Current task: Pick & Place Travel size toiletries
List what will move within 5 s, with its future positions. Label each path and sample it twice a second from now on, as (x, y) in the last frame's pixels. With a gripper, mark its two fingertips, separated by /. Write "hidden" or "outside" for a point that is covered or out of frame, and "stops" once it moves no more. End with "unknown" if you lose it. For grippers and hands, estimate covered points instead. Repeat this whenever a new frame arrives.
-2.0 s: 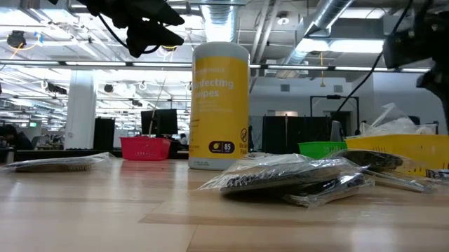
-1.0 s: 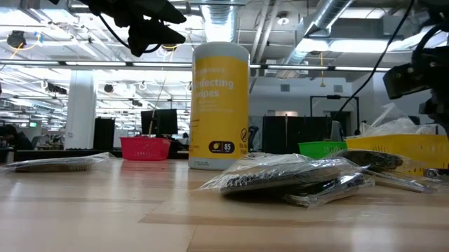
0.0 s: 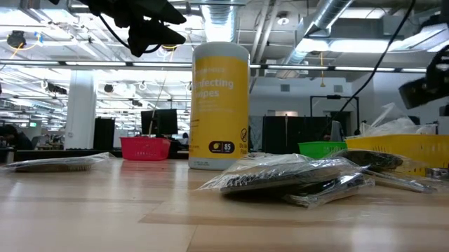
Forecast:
small toiletry tube: (442, 174) (442, 174) (442, 174) (442, 174) (442, 174) (442, 173) (438, 168) (409, 111) hidden hidden hidden
robot's left gripper: (184, 39)/(185, 23) (184, 40)/(185, 24) (184, 40)/(185, 23) (184, 39)/(185, 23) (184, 39)/(185, 23) (183, 38)/(183, 21) (183, 37)/(183, 21) (185, 35)/(184, 18) (195, 7)/outside outside outside
robot's right gripper: outside outside outside outside outside outside outside outside (314, 23)/(314, 24) outside outside

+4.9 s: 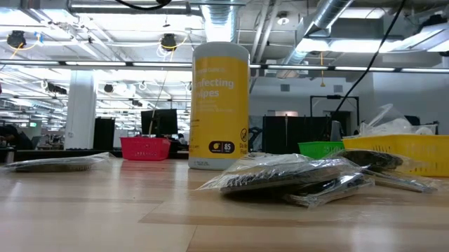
small toiletry tube: hidden hidden hidden hidden hidden hidden (179, 32) (162, 82) (151, 110) (147, 132) (146, 138)
robot's left gripper: outside outside outside outside outside outside (187, 29)/(188, 28) (169, 79)/(170, 78) (159, 108)/(160, 107) (153, 131)/(155, 131) (152, 132)/(156, 131)
robot's right gripper: outside outside outside outside outside outside outside outside (234, 12)/(234, 21) stops

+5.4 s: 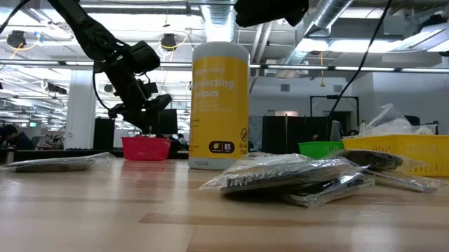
plastic-wrapped oval hairbrush: (369, 160) (369, 160) (369, 160) (369, 160) (369, 160) (369, 160) (366, 161) (360, 162) (323, 122) (298, 64) hidden
robot's left gripper: (150, 131)/(158, 130) (153, 122)/(161, 121) (178, 85)/(183, 79) (179, 61)/(180, 51) (167, 39)/(165, 26) (176, 52)/(175, 39) (179, 48)/(179, 34) (180, 46)/(180, 32) (181, 44)/(181, 29) (183, 39)/(183, 25) (195, 5)/outside
robot's right gripper: (238, 15)/(238, 24) (241, 20)/(241, 29) (274, 60)/(273, 64) (308, 100)/(307, 100) (347, 147)/(343, 144) (366, 149)/(359, 145) (371, 159)/(363, 151) (378, 169)/(374, 164) (378, 157)/(378, 157) (326, 55)/(326, 55) outside

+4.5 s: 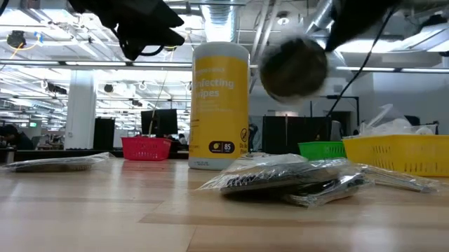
plastic-wrapped oval hairbrush: (298, 64) hidden hidden hidden hidden hidden (49, 11) (8, 20) hidden hidden hidden
robot's left gripper: (183, 39)/(183, 25) (195, 5)/outside outside outside outside outside outside outside outside outside outside
robot's right gripper: (326, 55)/(326, 55) outside outside outside outside outside outside outside outside outside outside

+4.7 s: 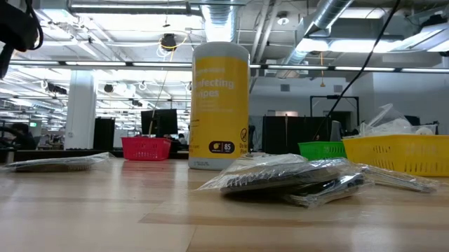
plastic-wrapped hairbrush: (58, 164) (58, 164) (58, 164) (58, 164) (58, 164) (58, 164) (58, 164) (56, 164) (54, 156) (52, 141) (24, 96)
robot's left gripper: outside outside outside outside (52, 94)/(43, 82) (92, 131)/(88, 131) (111, 134)/(107, 133) (105, 154)/(99, 155) (97, 166)/(93, 167) (97, 153)/(97, 153) (69, 108)/(69, 108)
robot's right gripper: outside outside outside outside outside outside outside outside/(248, 2) stops

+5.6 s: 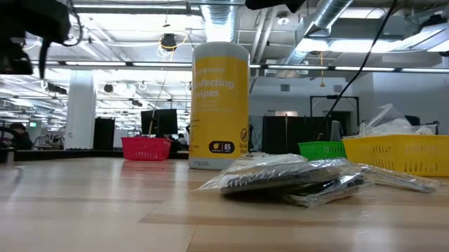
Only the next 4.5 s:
robot's left gripper: outside outside outside outside outside outside (45, 47)/(39, 35) (115, 36)/(111, 27) (140, 47)/(139, 38) (146, 39)/(144, 30)
robot's right gripper: (248, 1)/(247, 7) (248, 0)/(247, 6) (247, 2)/(246, 8) (247, 2)/(246, 8) (246, 4)/(245, 10) (265, 48)/(265, 51) (301, 117)/(301, 116) (315, 135)/(313, 134) (316, 143)/(313, 141) (328, 180)/(322, 173)

